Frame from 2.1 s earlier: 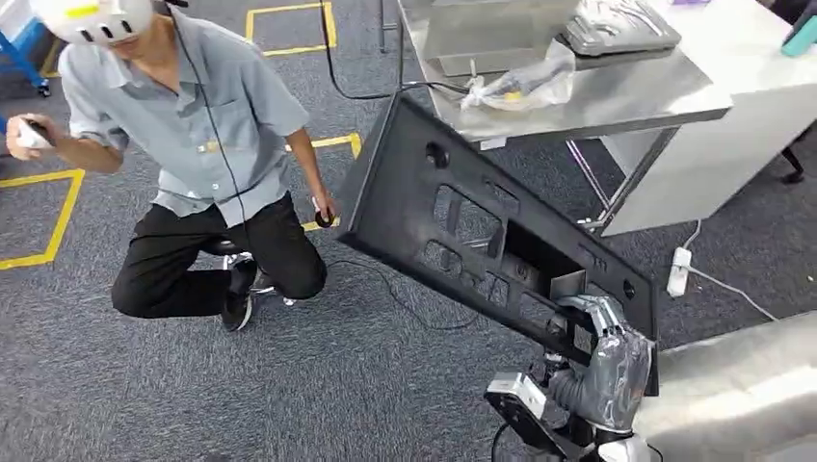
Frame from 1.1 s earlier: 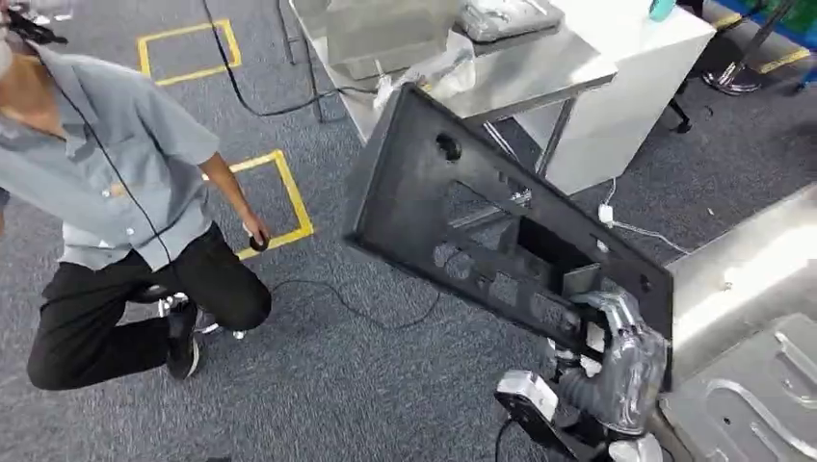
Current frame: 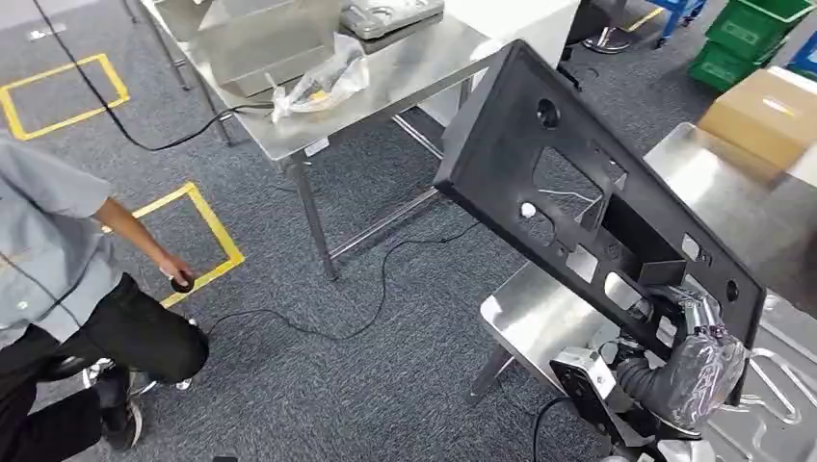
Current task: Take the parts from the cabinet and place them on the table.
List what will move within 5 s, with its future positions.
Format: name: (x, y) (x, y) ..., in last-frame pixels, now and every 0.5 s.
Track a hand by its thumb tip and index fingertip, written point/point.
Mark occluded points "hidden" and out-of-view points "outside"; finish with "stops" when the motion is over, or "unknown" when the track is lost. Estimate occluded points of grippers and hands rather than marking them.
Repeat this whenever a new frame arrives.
black plastic license plate holder: (597, 223) (596, 223) (599, 223) (600, 223) (600, 224) (594, 225) (575, 226) (547, 225) (508, 222) (484, 222) (470, 191)
right robot hand: (638, 314)/(650, 290) (638, 314)/(648, 290) (640, 312)/(651, 289) (641, 311)/(652, 288) (641, 313)/(653, 290) (635, 313)/(647, 290) (619, 311)/(629, 287) (596, 306)/(605, 282) (565, 299)/(573, 274) (544, 293)/(550, 267) (527, 257)/(533, 230)
right hand of headset operator: (183, 283)/(193, 278) (154, 301)/(163, 295) (115, 337)/(125, 329) (77, 375)/(87, 366) (39, 418)/(50, 409) (10, 452)/(22, 443) outside outside outside outside outside
hand of person in blue jacket: outside (815, 153)/(808, 156) (774, 108)/(749, 121) (719, 78)/(693, 93) (663, 63)/(637, 77) (601, 52)/(577, 65) (547, 43)/(527, 58) (509, 36)/(491, 52) (488, 33)/(471, 50) (482, 33)/(465, 49) (471, 33)/(454, 47)

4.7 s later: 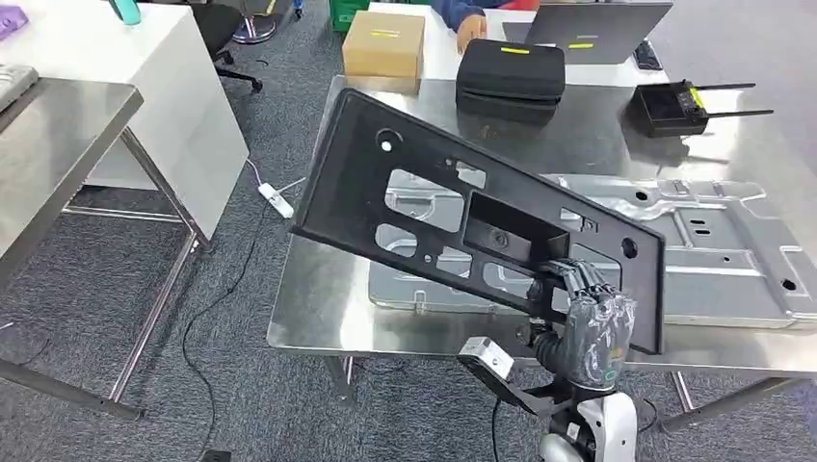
black plastic license plate holder: (477, 222) (465, 170) (491, 164) (518, 158) (517, 185) (519, 205) (524, 215) (525, 223) (521, 231) (508, 231) (499, 231)
right robot hand: (537, 291)/(543, 264) (521, 235)/(526, 207) (528, 214)/(534, 188) (535, 193)/(541, 168) (534, 216)/(540, 192) (535, 237)/(541, 212) (537, 245)/(543, 220) (535, 248)/(541, 223) (529, 253)/(536, 224) (520, 257)/(531, 208) (515, 271)/(529, 203)
hand of person in blue jacket: (484, 34)/(467, 50) (462, 32)/(446, 46) (460, 31)/(443, 45) (457, 31)/(441, 45) (463, 30)/(446, 45) (460, 31)/(444, 47) stops

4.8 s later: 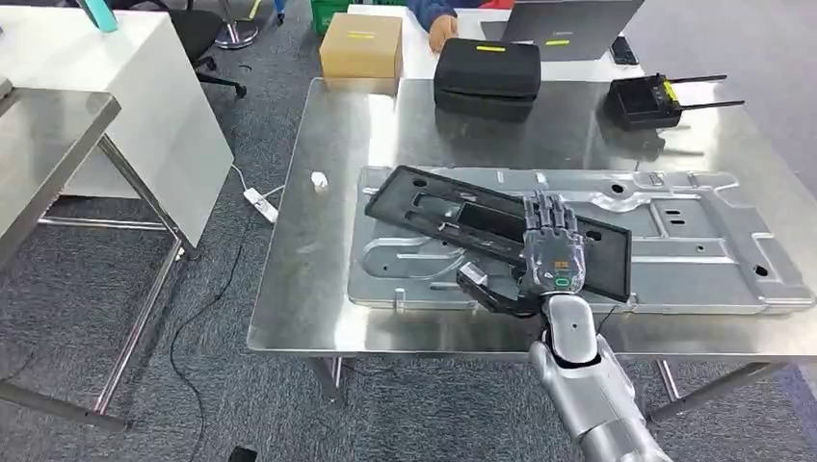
black plastic license plate holder: (500, 231) (498, 231) (496, 232) (498, 237) (492, 233) (502, 220) (499, 201) (492, 182) (477, 161) (488, 148) (479, 140)
right robot hand: (514, 259)/(529, 198) (516, 290)/(530, 211) (520, 315)/(549, 222) (539, 319)/(632, 229) (559, 317)/(675, 238) (562, 315)/(669, 245) (590, 326)/(671, 252) (618, 335)/(676, 260) (641, 339)/(686, 270) (643, 341)/(680, 285) (649, 343)/(688, 294)
hand of person in blue jacket: (456, 33)/(440, 50) (454, 35)/(438, 51) (455, 36)/(438, 53) (458, 36)/(442, 53) (450, 33)/(433, 50) (457, 28)/(440, 45) (456, 21)/(440, 38) (453, 13)/(436, 30) (443, 5)/(428, 21) (451, 2)/(435, 17) (441, 0)/(427, 12)

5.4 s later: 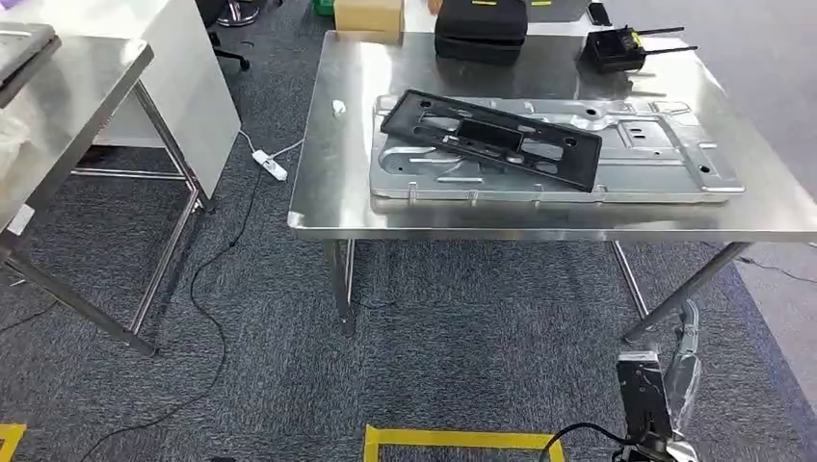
black plastic license plate holder: (493, 139) (472, 133) (475, 130) (440, 125) (395, 123) (344, 125) (290, 133) (213, 153) (153, 176) (76, 212) (35, 241)
right robot hand: (651, 346)/(688, 301) (654, 347)/(691, 305) (654, 350)/(687, 308) (664, 371)/(699, 343) (677, 401)/(709, 391) outside outside outside outside outside outside
hand of person in blue jacket: (448, 0)/(434, 12) (431, 0)/(419, 10) (426, 0)/(414, 9) (388, 0)/(375, 7) (335, 1)/(322, 10) (274, 4)/(260, 17) (213, 6)/(197, 23) (129, 28)/(108, 42) (37, 47)/(15, 63) outside outside

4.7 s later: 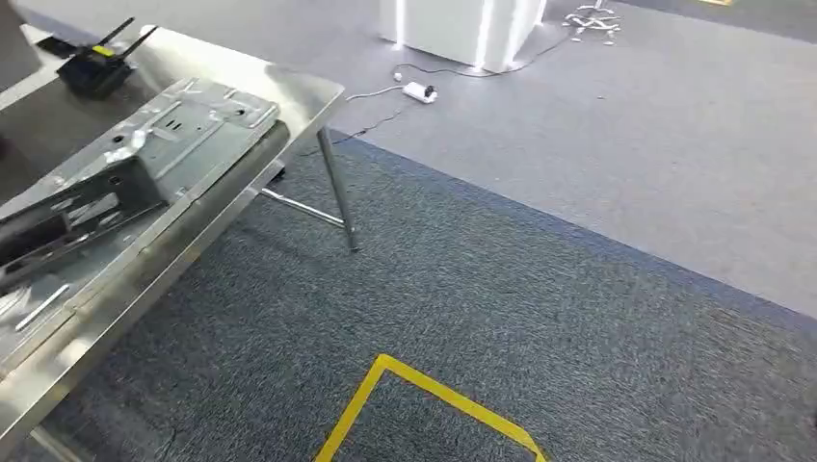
black plastic license plate holder: (49, 227) (26, 250) (8, 268) hidden hidden hidden hidden hidden hidden hidden hidden

